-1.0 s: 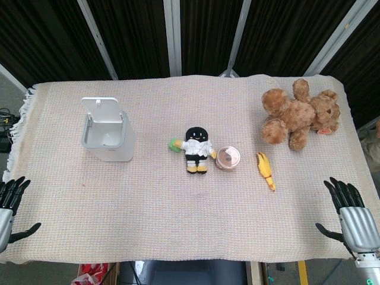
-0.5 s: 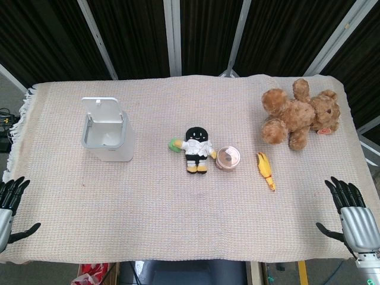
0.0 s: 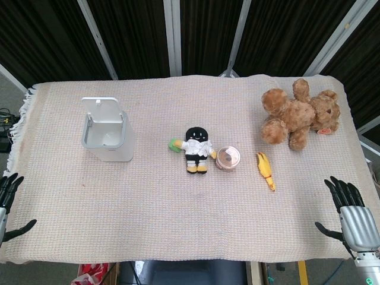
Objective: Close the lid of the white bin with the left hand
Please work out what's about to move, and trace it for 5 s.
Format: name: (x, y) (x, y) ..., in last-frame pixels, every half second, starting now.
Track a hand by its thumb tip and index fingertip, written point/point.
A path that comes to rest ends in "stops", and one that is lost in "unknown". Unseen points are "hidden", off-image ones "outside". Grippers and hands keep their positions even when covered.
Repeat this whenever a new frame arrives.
white bin lid: (103, 110) (103, 110) (103, 110) (103, 110) (103, 110) (103, 111) (103, 115) (104, 123) (104, 127) stops
left robot hand: (36, 220)/(24, 177) (44, 182)/(31, 141) (64, 134)/(64, 102) (102, 108)/(103, 81) (108, 108)/(111, 92) (104, 112)/(108, 98) (99, 122)/(106, 110) (96, 136)/(103, 125) (96, 146)/(104, 133) (97, 149)/(106, 134) (100, 148)/(107, 126)
right robot hand: (315, 223)/(325, 180) (315, 221)/(326, 179) (316, 221)/(327, 179) (318, 220)/(331, 178) (319, 221)/(333, 178) stops

